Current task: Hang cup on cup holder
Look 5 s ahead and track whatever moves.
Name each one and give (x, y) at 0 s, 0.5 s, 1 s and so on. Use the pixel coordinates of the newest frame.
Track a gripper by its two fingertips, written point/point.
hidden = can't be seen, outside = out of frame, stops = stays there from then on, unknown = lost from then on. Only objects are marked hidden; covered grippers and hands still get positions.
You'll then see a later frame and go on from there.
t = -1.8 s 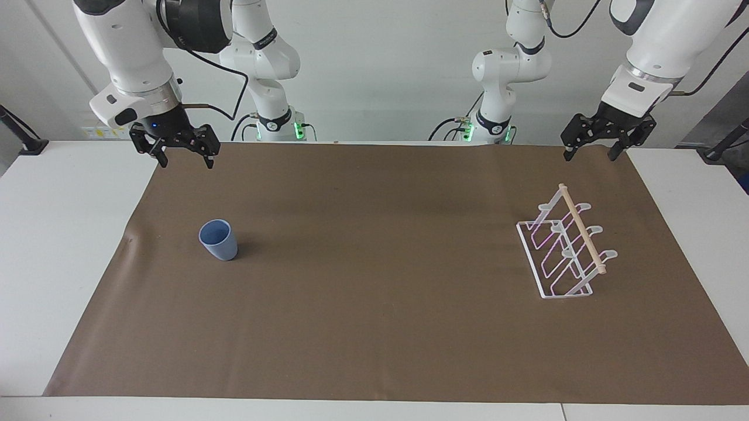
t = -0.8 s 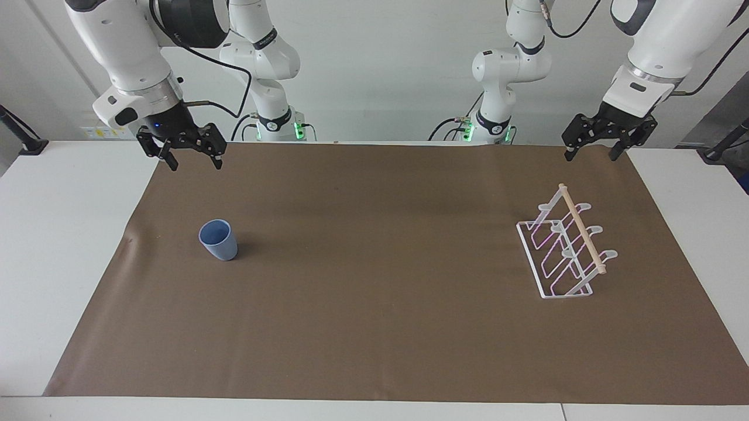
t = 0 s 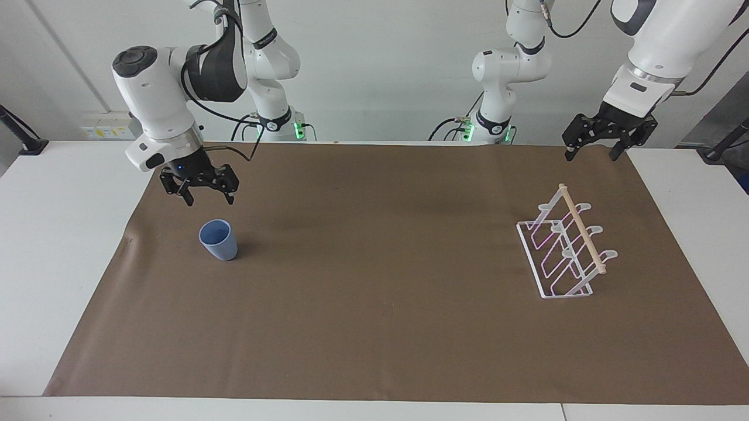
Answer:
blue cup: (219, 240) (219, 240) (219, 240) (219, 240) (219, 240) (224, 238) (240, 223) (270, 194) (320, 164) (375, 143) (426, 135)
robot's left gripper: (571, 157)/(613, 156) (571, 157)/(613, 156) (571, 157)/(613, 156) (571, 157)/(612, 156) (571, 157)/(613, 157) (571, 158)/(612, 157) (571, 158)/(612, 157) (561, 156)/(595, 155) (547, 149)/(565, 148) (526, 135)/(525, 127) (511, 144)/(498, 124)
robot's right gripper: (192, 202)/(230, 201) (204, 223)/(239, 221) (209, 234)/(243, 232) (219, 234)/(245, 233) (231, 235)/(233, 235) (231, 235)/(233, 235) (239, 215)/(241, 215) (270, 182)/(272, 181) (314, 153)/(315, 152) (366, 123)/(367, 122) (430, 121)/(431, 119)

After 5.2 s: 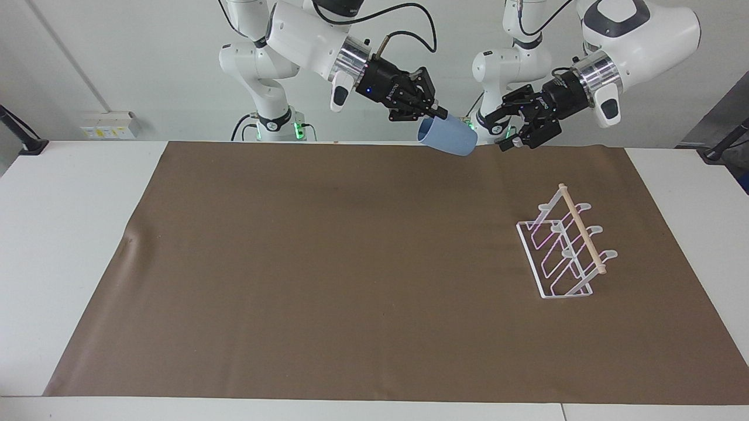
blue cup: (447, 134) (446, 137) (446, 137) (446, 137) (446, 137) (450, 140) (463, 149) (481, 159) (524, 179) (568, 212) (586, 233)
robot's left gripper: (502, 146)/(489, 122) (494, 154)/(483, 128) (464, 148)/(457, 124) (464, 155)/(456, 131) (461, 155)/(455, 137) (461, 155)/(455, 138) (473, 162)/(469, 147) (501, 172)/(503, 158) (529, 185)/(537, 173) (595, 216)/(604, 203) (603, 244)/(616, 229)
robot's right gripper: (445, 118)/(446, 116) (444, 119)/(445, 118) (444, 119)/(445, 118) (443, 120)/(445, 118) (443, 120)/(445, 118) (441, 122)/(447, 116) (428, 128)/(451, 104) (409, 142)/(436, 113) (361, 172)/(396, 144) (321, 184)/(354, 166) (248, 177)/(287, 163)

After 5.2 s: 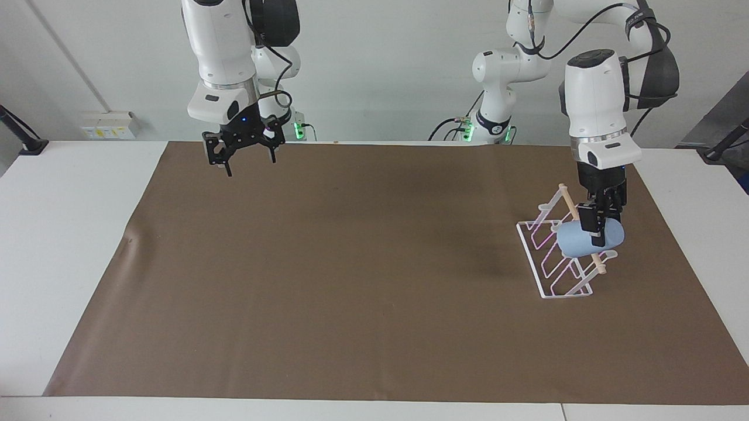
blue cup: (590, 236) (585, 240) (579, 243) (571, 247) (562, 257) (556, 263) stops
robot's left gripper: (603, 244)/(617, 229) (595, 249)/(611, 234) (588, 250)/(604, 235) (581, 251)/(596, 237) (574, 252)/(592, 235) (580, 251)/(599, 232) (578, 232)/(602, 216) (565, 195)/(601, 186) (569, 163)/(610, 160) (577, 152)/(619, 151) (573, 150)/(615, 150)
robot's right gripper: (230, 173)/(270, 161) (196, 172)/(238, 166) (191, 173)/(233, 168) (186, 171)/(229, 167) (184, 171)/(226, 169) stops

